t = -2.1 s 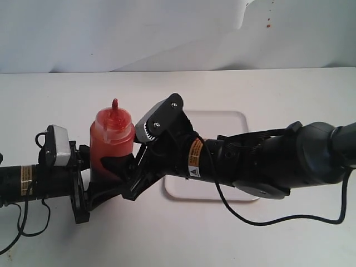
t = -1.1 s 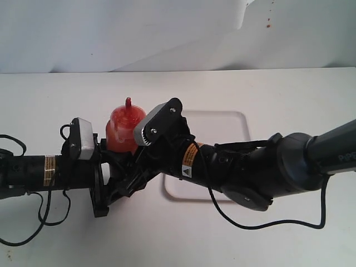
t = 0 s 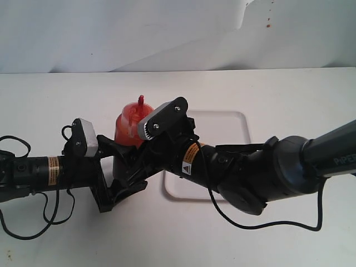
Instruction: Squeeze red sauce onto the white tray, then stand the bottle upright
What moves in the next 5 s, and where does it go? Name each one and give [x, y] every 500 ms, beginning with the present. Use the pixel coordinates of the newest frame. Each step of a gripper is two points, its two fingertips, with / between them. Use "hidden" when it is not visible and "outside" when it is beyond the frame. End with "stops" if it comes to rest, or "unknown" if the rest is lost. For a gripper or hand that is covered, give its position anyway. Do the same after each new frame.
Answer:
red sauce squeeze bottle: [132, 145] [132, 145] [131, 142] [116, 150] [108, 155] stops
robot's left gripper: [134, 150]/[149, 183] [134, 150]/[149, 183] [119, 144]/[134, 180] [69, 129]/[83, 161] stops
robot's right gripper: [113, 146]/[139, 123] [113, 146]/[140, 124] [111, 144]/[138, 121] [98, 153]/[123, 129] [88, 159]/[113, 135] [89, 159]/[114, 135] [89, 159]/[114, 135] [89, 159]/[114, 135] [84, 163]/[119, 130] [91, 174]/[127, 135] [89, 183]/[127, 143]

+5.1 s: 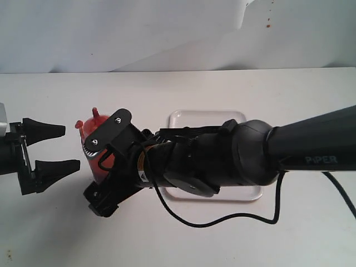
robot's left gripper: [68, 130]/[82, 163] [68, 132]/[82, 162] [66, 130]/[77, 163] [50, 123]/[67, 171] outside/[11, 89] [1, 73]/[5, 80] [13, 95]/[13, 95] [22, 134]/[22, 134] outside stops
robot's right gripper: [93, 190]/[130, 148] [132, 176]/[154, 150] [195, 181]/[195, 181] [228, 124]/[228, 124] [262, 94]/[262, 94] [262, 94]/[262, 94] stops

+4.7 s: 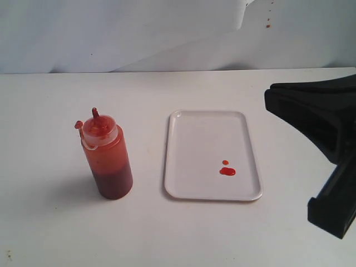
robot's right gripper: [261, 96]/[261, 96] [261, 96]/[261, 96] [261, 96]/[261, 96] [261, 96]/[261, 96] [261, 96]/[261, 96] [261, 96]/[261, 96] [261, 96]/[261, 96] [261, 96]/[261, 96] [317, 60]/[317, 60] outside outside

